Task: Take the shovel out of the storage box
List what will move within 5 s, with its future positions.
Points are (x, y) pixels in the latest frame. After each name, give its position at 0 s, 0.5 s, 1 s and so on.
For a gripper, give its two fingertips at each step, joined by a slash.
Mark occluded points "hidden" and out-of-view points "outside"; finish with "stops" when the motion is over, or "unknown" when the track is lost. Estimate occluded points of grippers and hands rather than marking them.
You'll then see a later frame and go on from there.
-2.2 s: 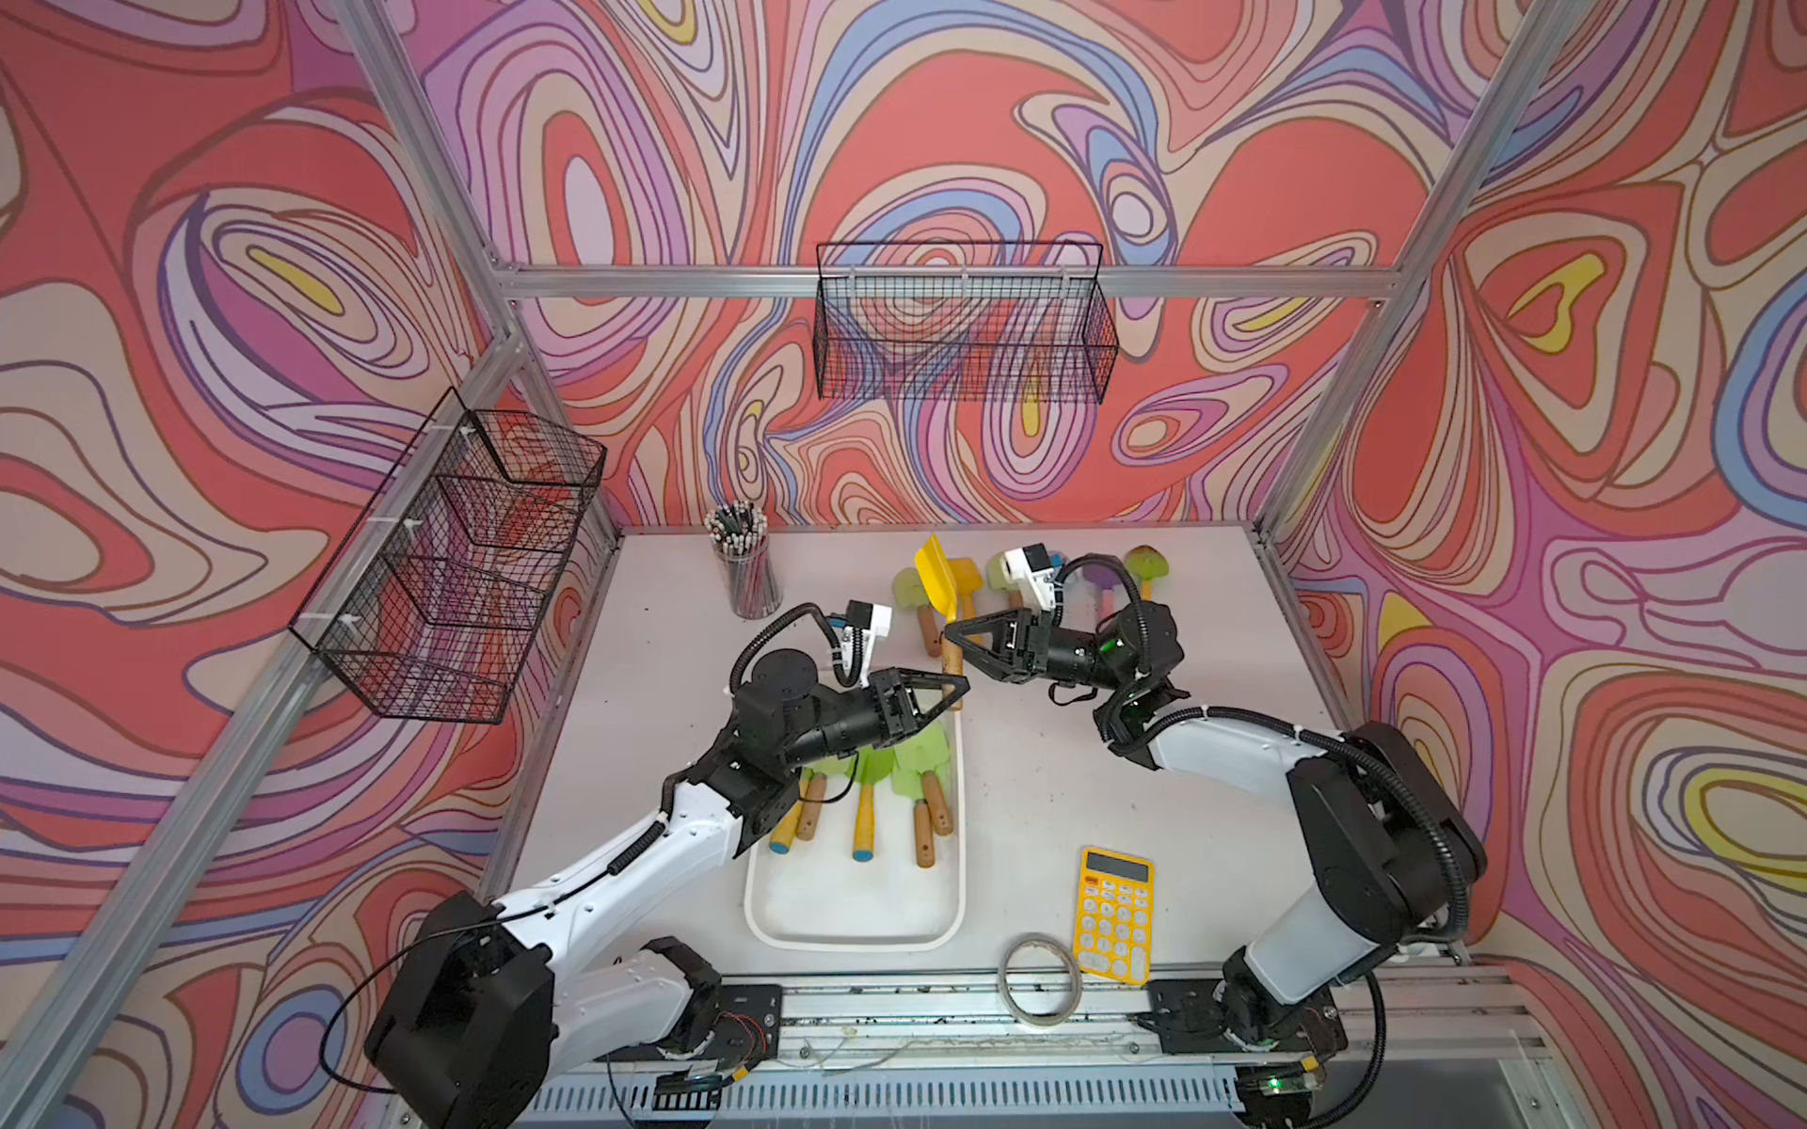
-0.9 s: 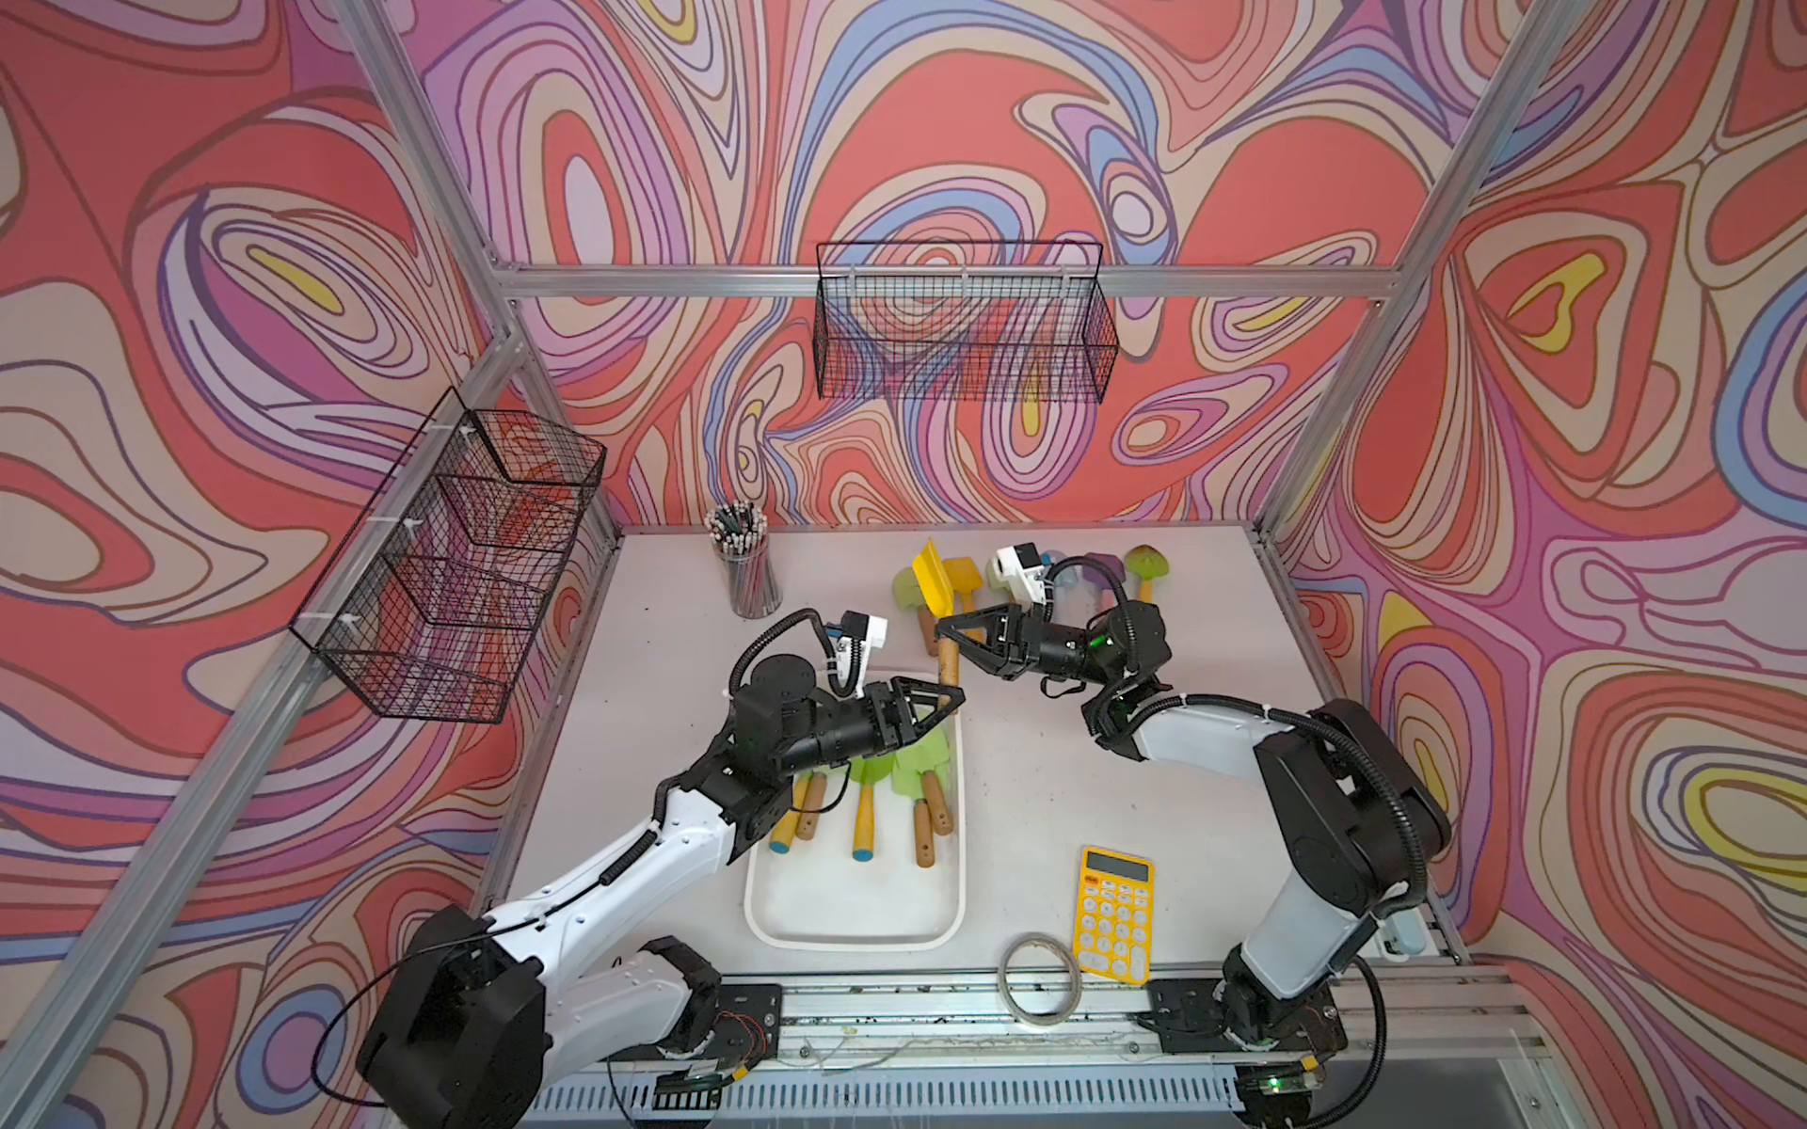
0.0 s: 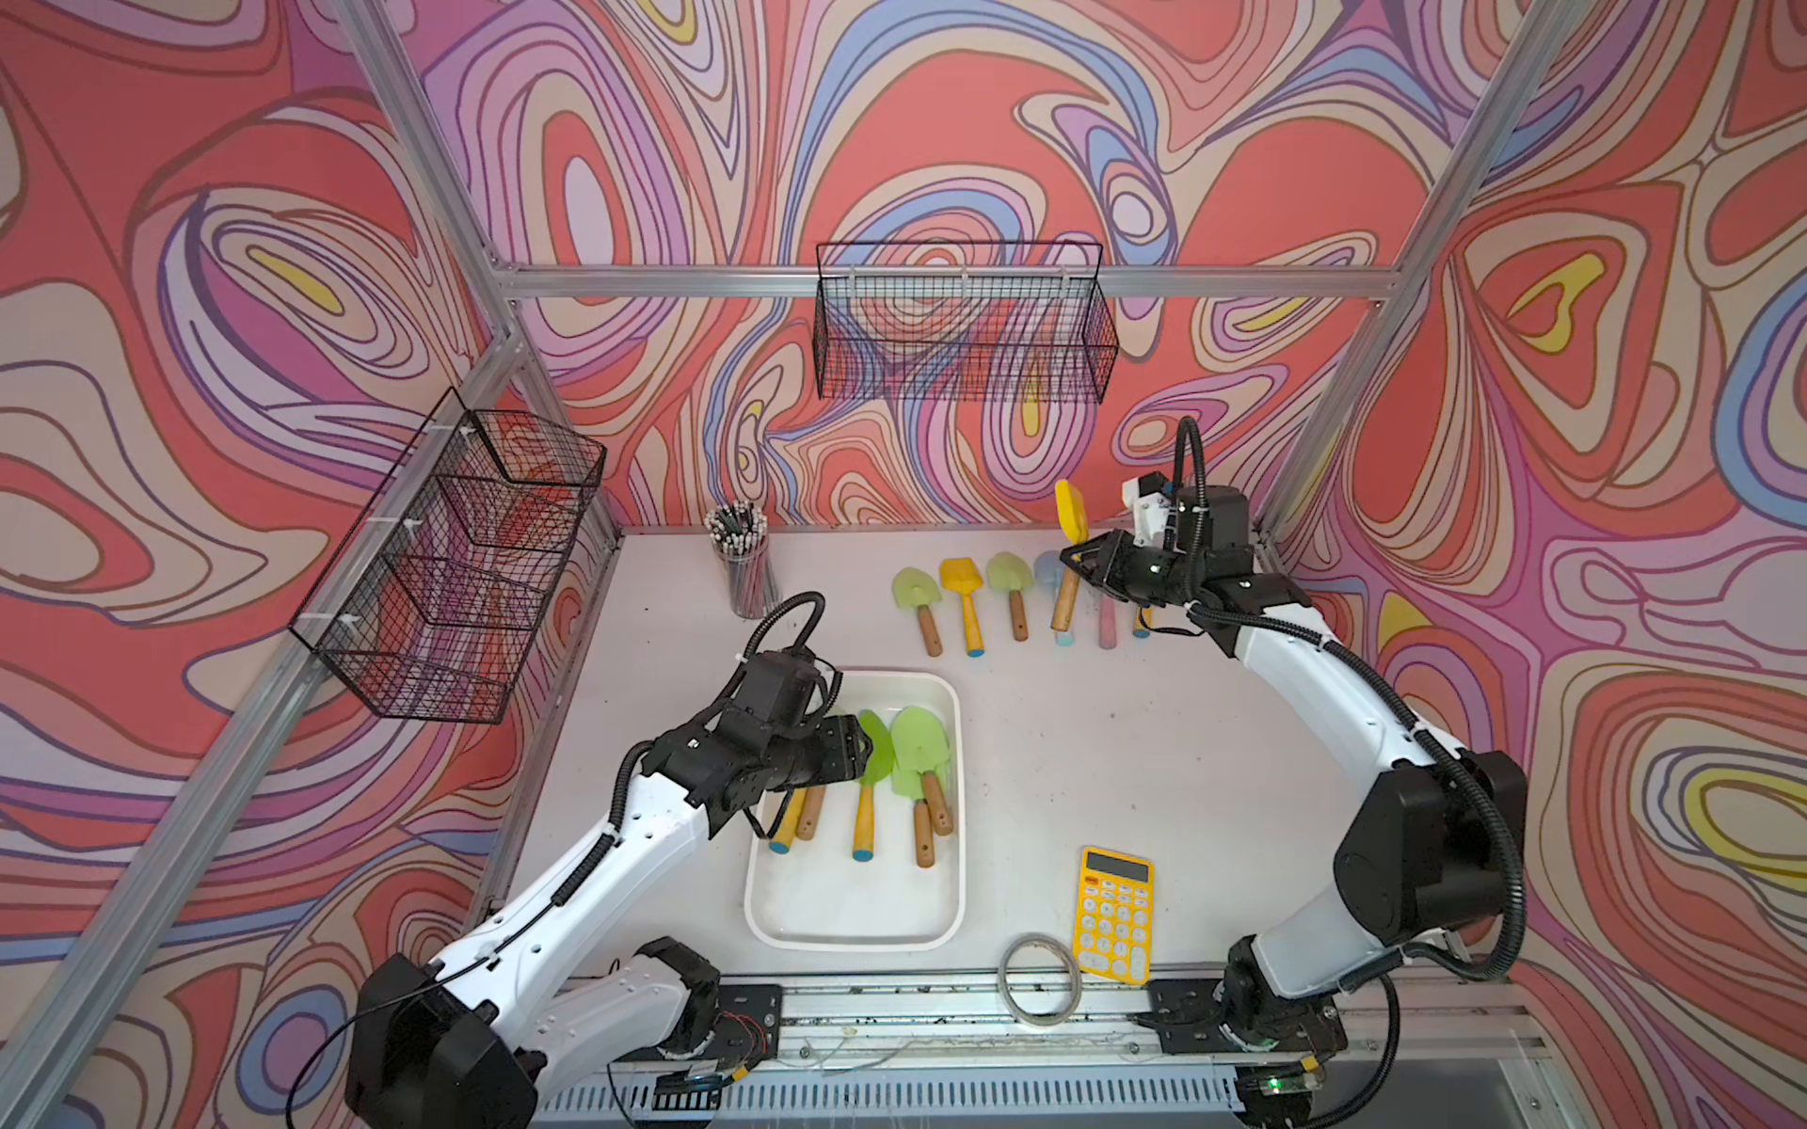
yellow shovel with wooden handle: (1070, 553) (1143, 579) (1194, 593) stops
light green shovel with wooden handle: (824, 771) (824, 771) (824, 771) (824, 771) (824, 771) (824, 771) (824, 771) (824, 770) (822, 765) (840, 742) (860, 718)
robot's left gripper: (829, 752)/(871, 745) (817, 765)/(857, 760) (809, 777)/(848, 772) (800, 792)/(841, 786) (796, 798)/(836, 791) (805, 794)/(838, 791) (801, 800)/(826, 799) (808, 815)/(834, 817) (803, 821)/(826, 824) (810, 821)/(819, 822) (854, 779)/(869, 778)
robot's right gripper: (1064, 555)/(1071, 559) (1141, 580)/(1150, 583) (1191, 593)/(1200, 596) (1183, 590)/(1192, 593) (1174, 591)/(1198, 599) (1209, 548)/(1233, 561) (1130, 599)/(1150, 609) (1128, 622)/(1149, 631) (1129, 630)/(1149, 639) (1126, 634)/(1146, 643) (1101, 633)/(1118, 643)

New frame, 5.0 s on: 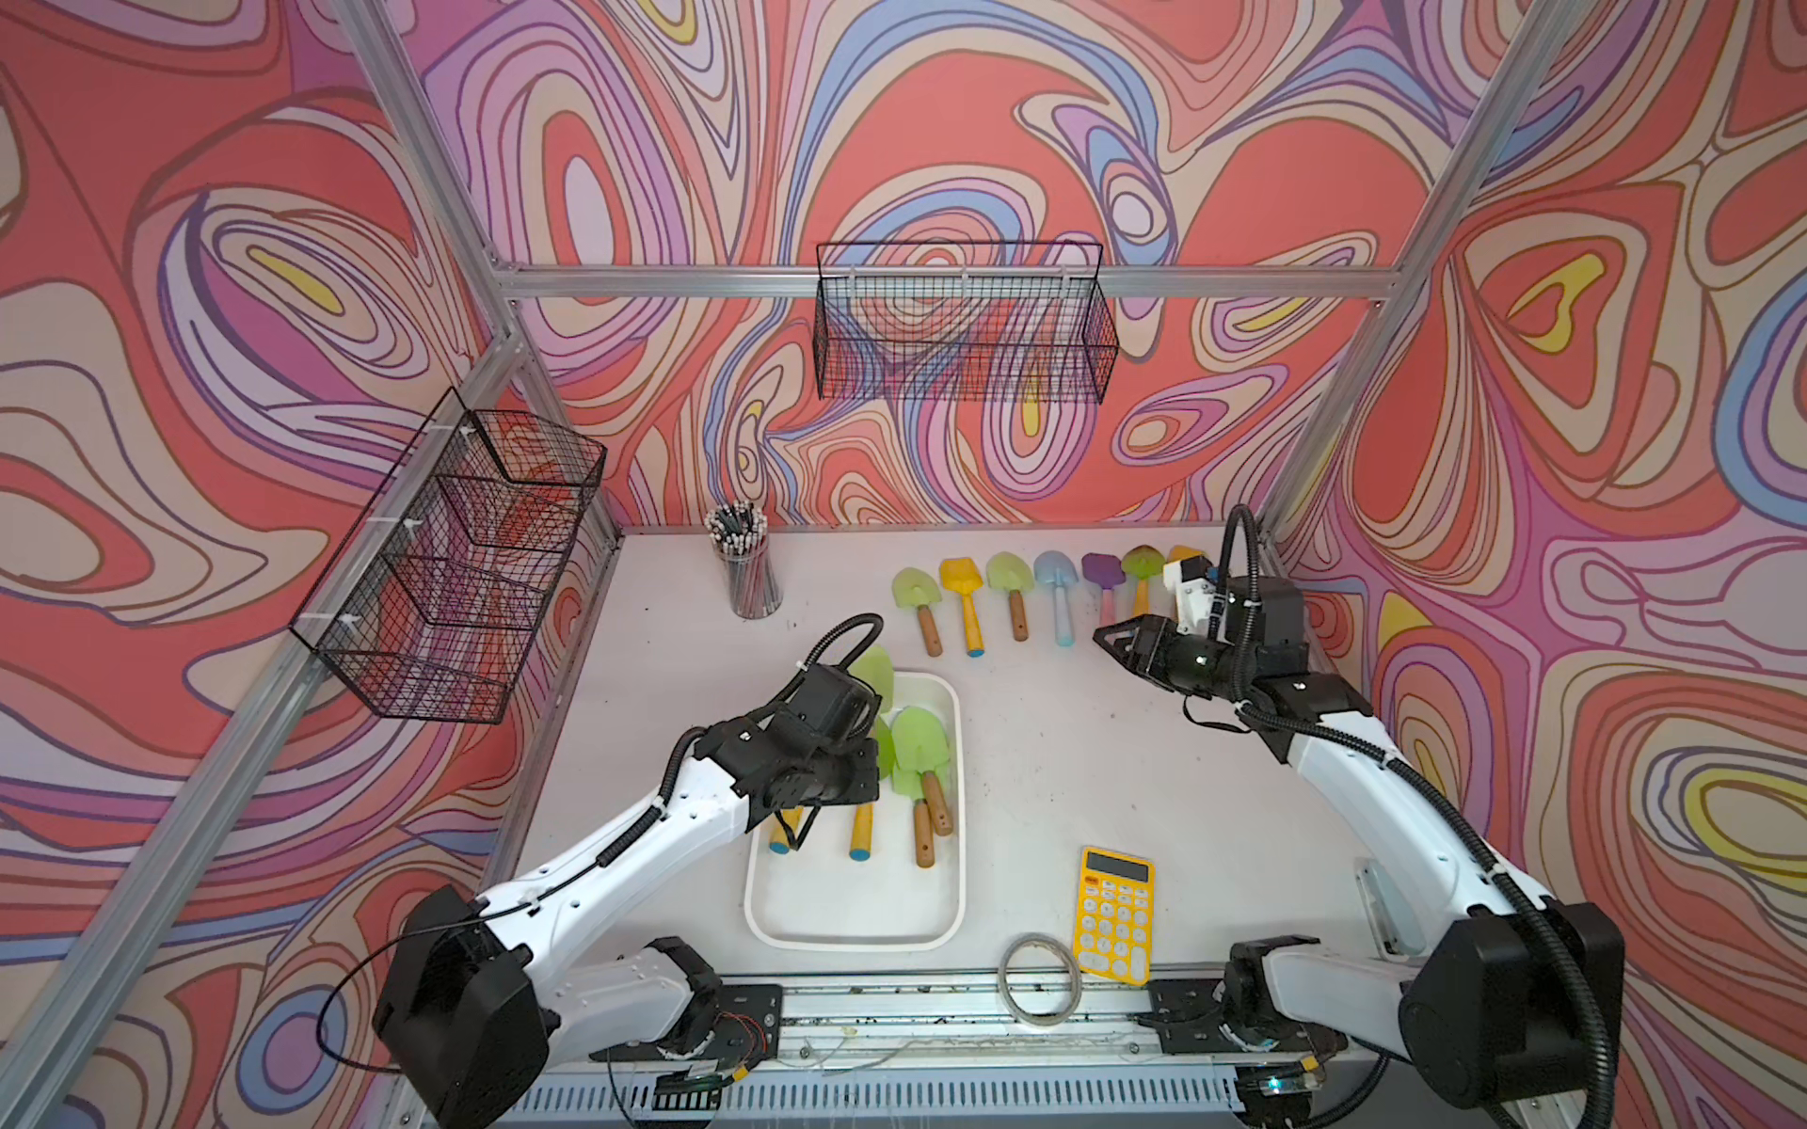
light green shovel with wooden handle: (861, 717) (920, 655) (940, 645) (960, 635) (973, 626) (976, 616) (1043, 609) (1128, 620) (1125, 644) (1033, 681) (989, 717)
robot's left gripper: (859, 775)/(874, 774) (929, 724)/(939, 720) (961, 700)/(967, 696) (983, 708)/(988, 705) (981, 708)/(988, 706) (912, 715)/(950, 710) (812, 758)/(864, 756) (785, 767)/(838, 767) (768, 784)/(822, 782) stops
robot's right gripper: (1094, 634)/(1111, 644) (1017, 642)/(1024, 649) (984, 649)/(985, 655) (966, 651)/(964, 655) (964, 646)/(962, 649) (960, 635)/(963, 638) (1029, 610)/(1039, 611) (1145, 625)/(1159, 628) (1140, 647)/(1153, 649) (1018, 689)/(1030, 689) (979, 726)/(990, 727)

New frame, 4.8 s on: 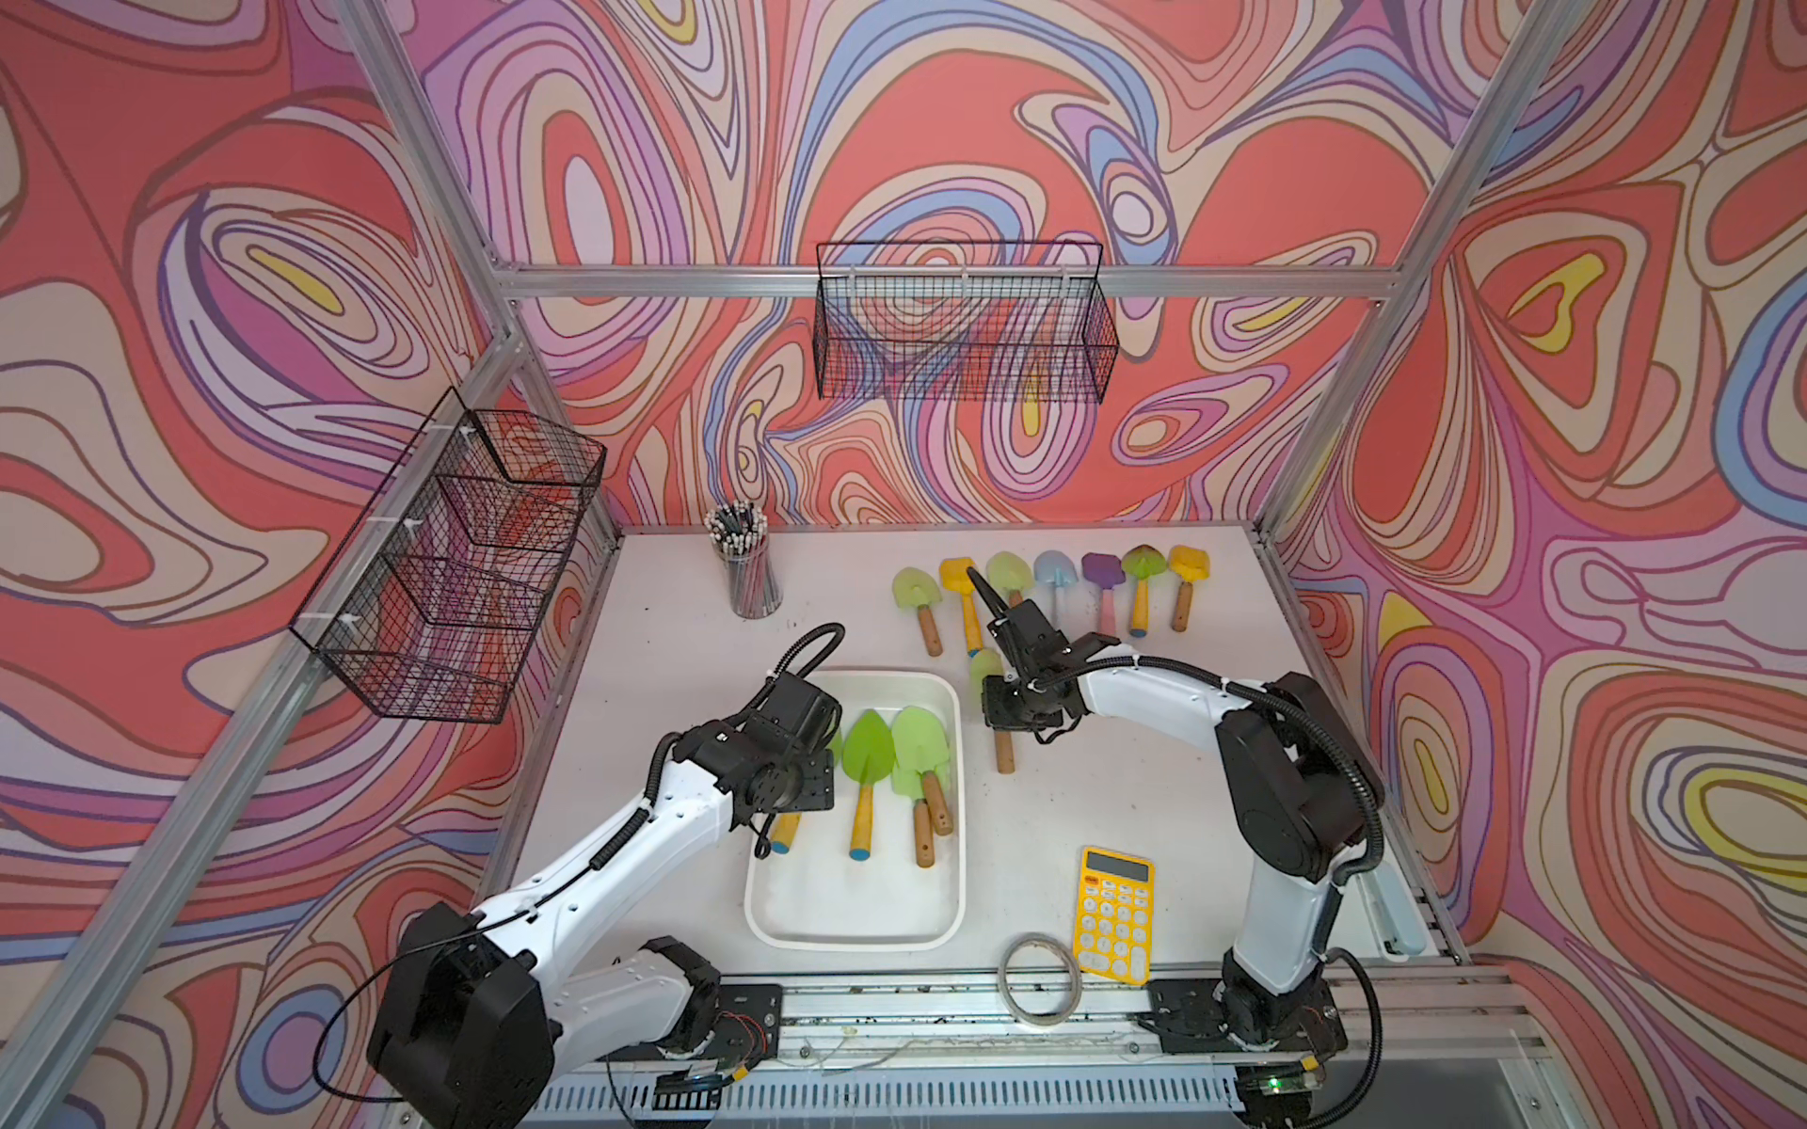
green shovel with yellow handle: (805, 782) (805, 782) (805, 782) (805, 782) (805, 782) (802, 779) (802, 775) (812, 748) (853, 695) (903, 655) (919, 640)
robot's left gripper: (766, 784)/(820, 781) (766, 788)/(820, 785) (769, 786)/(823, 783) (774, 790)/(824, 787) (785, 807)/(823, 805) (787, 835)/(820, 834) (791, 839)/(812, 839) (801, 819)/(818, 819) (849, 759)/(865, 756) (912, 734)/(922, 730) (935, 723)/(940, 719)
robot's right gripper: (990, 717)/(1002, 717) (978, 733)/(990, 734) (974, 734)/(988, 736) (981, 727)/(1000, 729) (1015, 684)/(1036, 685) (1023, 695)/(1042, 696) (1024, 699)/(1040, 700) (1028, 692)/(1039, 692) (972, 696)/(995, 696) (938, 672)/(950, 672) (933, 669)/(938, 670)

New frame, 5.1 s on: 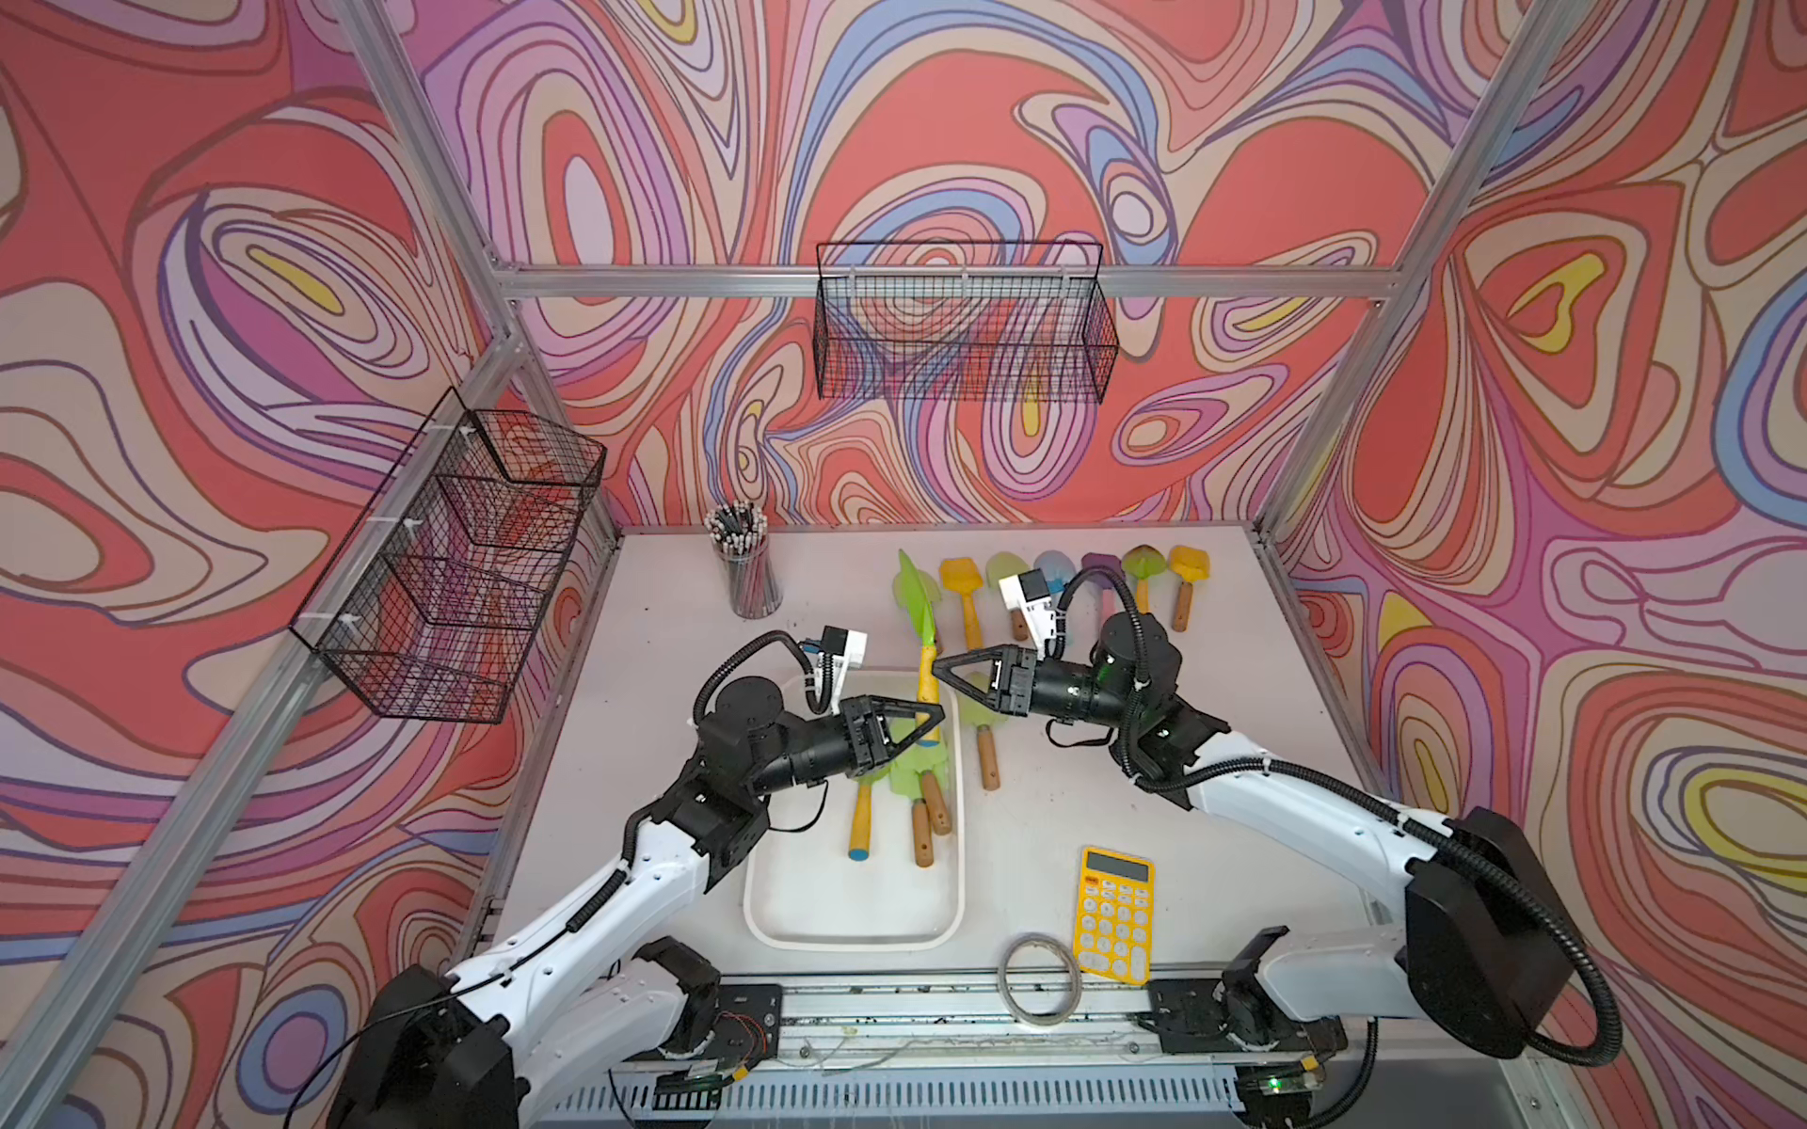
green shovel with yellow handle: (920, 638) (926, 638) (930, 636) (947, 641) (987, 657) (1014, 682) (1034, 713) stops
robot's left gripper: (936, 719)/(941, 715) (940, 721)/(944, 717) (942, 719)/(946, 716) (916, 745)/(941, 734) (848, 757)/(891, 748) (815, 781)/(861, 771) stops
robot's right gripper: (934, 666)/(938, 668) (927, 654)/(927, 656) (924, 647)/(922, 649) (939, 645)/(939, 648) (975, 650)/(979, 653) (1022, 684)/(1030, 686) (1039, 717)/(1048, 718) (1037, 730)/(1045, 731) (1022, 726)/(1031, 727) (1029, 725)/(1038, 725) (1029, 732)/(1051, 734)

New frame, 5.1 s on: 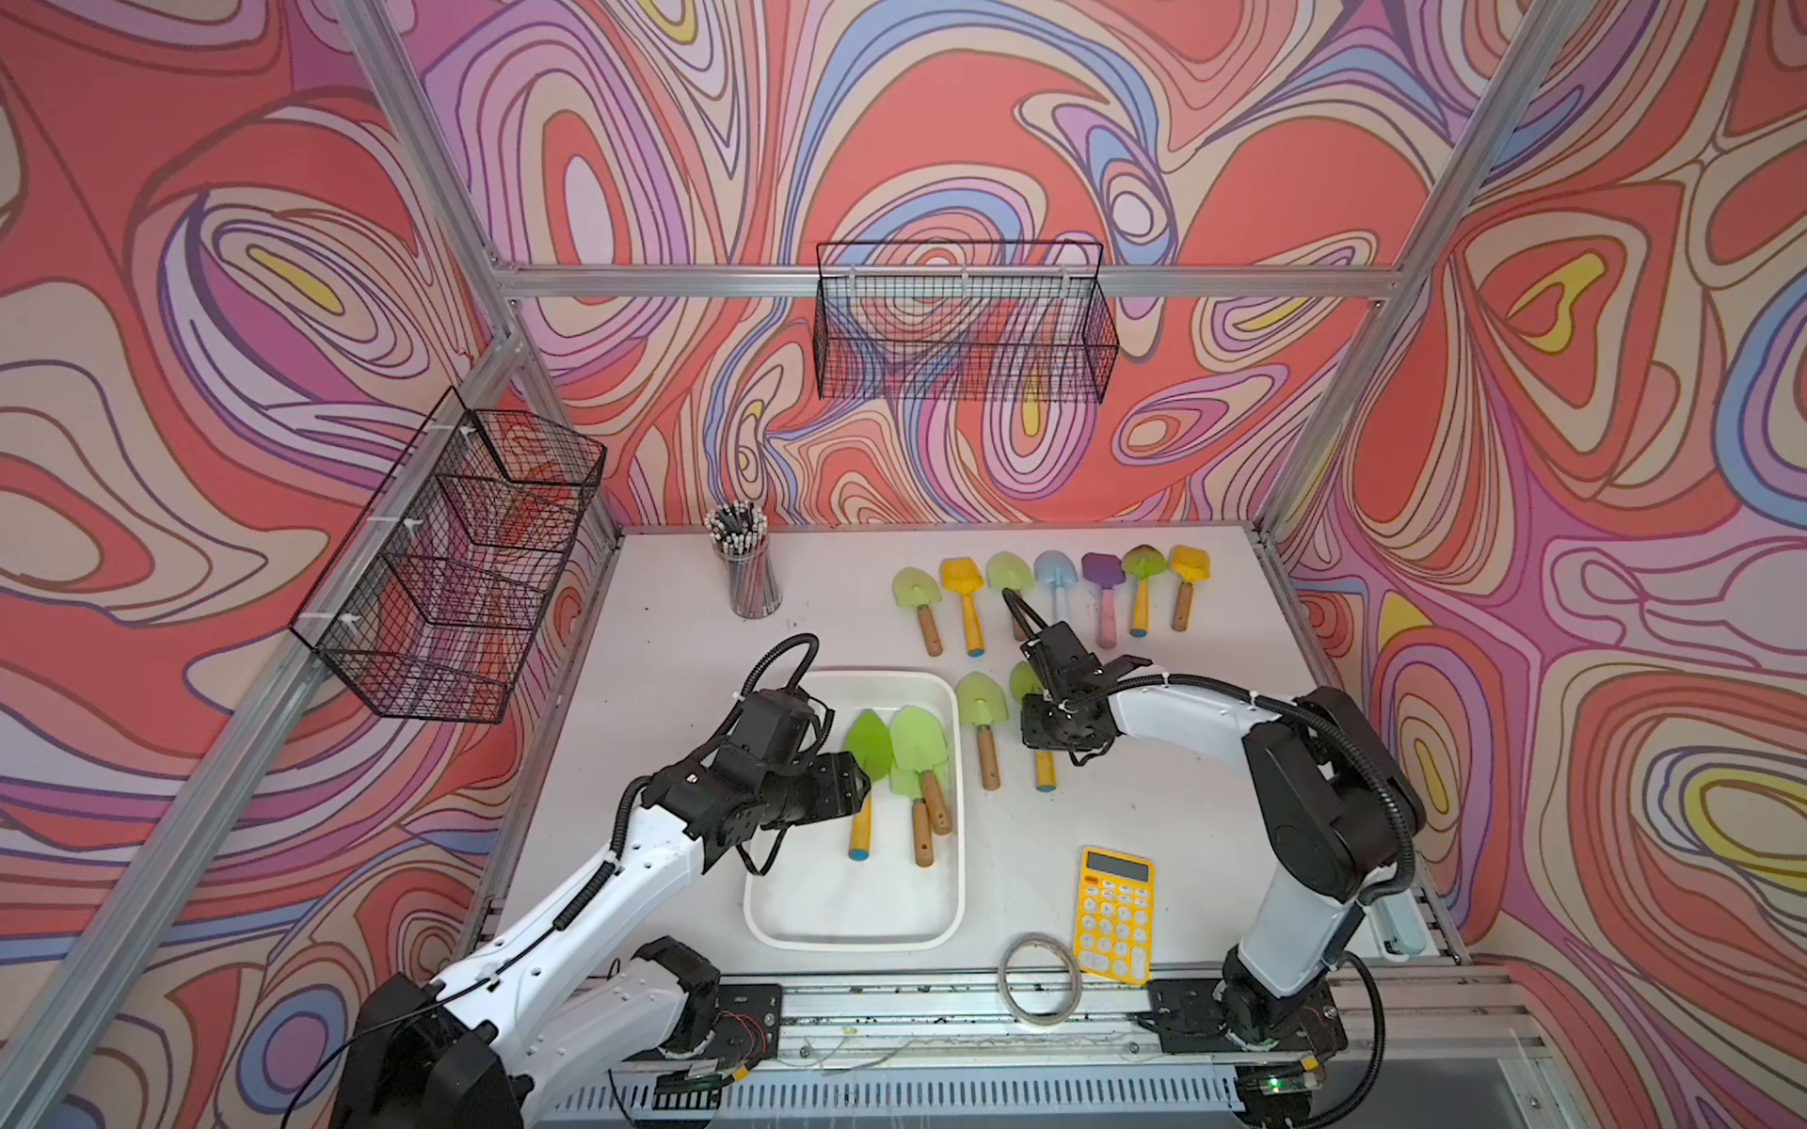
green shovel with yellow handle: (867, 782) (867, 782) (867, 782) (868, 782) (871, 775) (874, 734) (904, 672) (922, 646) (940, 641) stops
robot's left gripper: (821, 794)/(867, 784) (837, 805)/(879, 802) (836, 824)/(879, 832) (841, 835)/(877, 842) (852, 841)/(866, 844) (849, 793)/(866, 792) (915, 747)/(925, 742) (940, 715)/(945, 710) (956, 717)/(959, 713) stops
robot's right gripper: (1030, 733)/(1054, 735) (1038, 683)/(1059, 686) (1042, 692)/(1061, 694) (1044, 697)/(1062, 699) (1047, 701)/(1061, 703) (1027, 699)/(1041, 700) (974, 684)/(986, 689) (966, 661)/(970, 667) (953, 657)/(953, 663) (944, 653)/(943, 658) (939, 654)/(938, 657)

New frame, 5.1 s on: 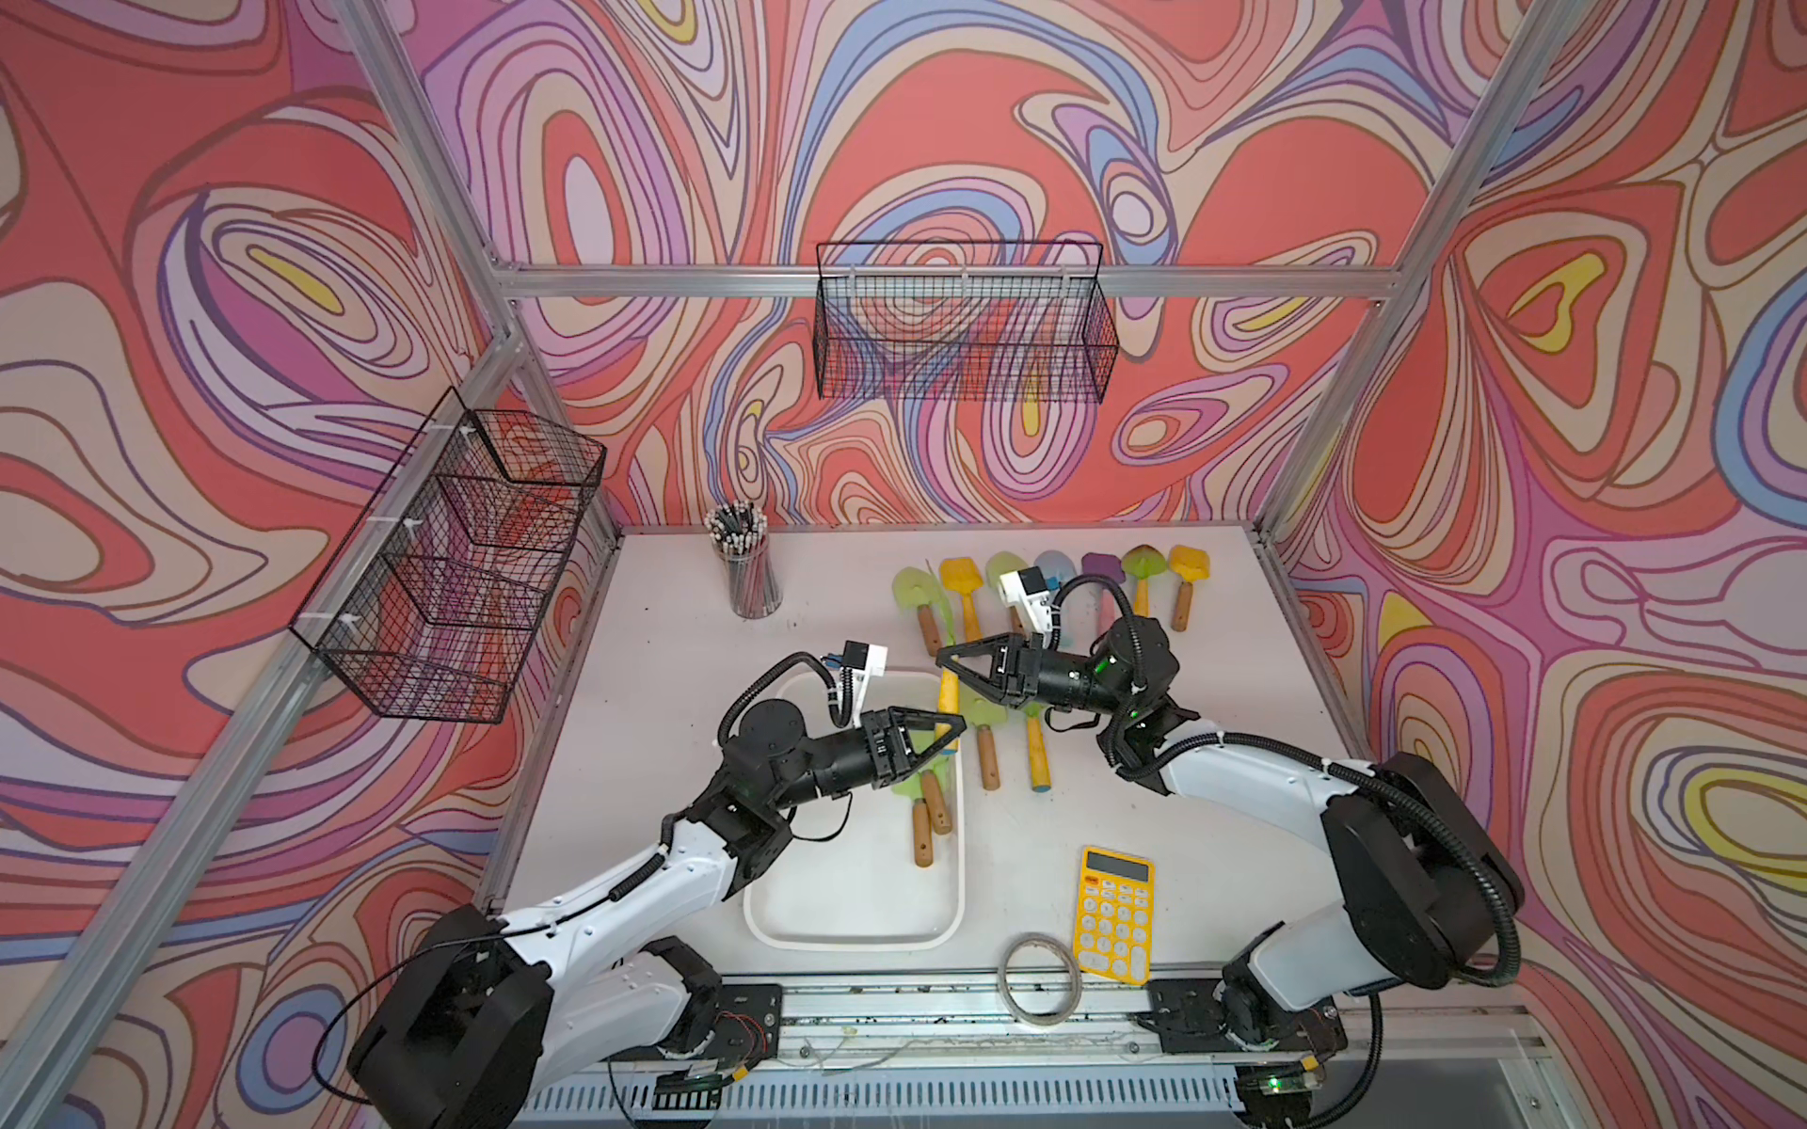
green shovel with yellow handle: (943, 649) (987, 653) (1039, 658) (1064, 683) (1084, 704) (1083, 708) stops
robot's left gripper: (959, 732)/(964, 726) (901, 726)/(933, 719) (877, 773)/(911, 771) (898, 775)/(931, 776) (905, 775)/(938, 777) (907, 779)/(941, 781) (907, 779)/(941, 780) (906, 778)/(940, 780) (914, 781)/(942, 782) (909, 792)/(939, 797) (912, 796)/(943, 801)
robot's right gripper: (939, 655)/(938, 658) (985, 638)/(986, 641) (1032, 654)/(1039, 656) (1071, 686)/(1080, 687) (1081, 707)/(1090, 708) (1082, 712)/(1092, 712) (1078, 720)/(1087, 720) (1072, 718)/(1091, 718) (1081, 690)/(1107, 691) (1093, 678)/(1121, 680) (1093, 691)/(1122, 692)

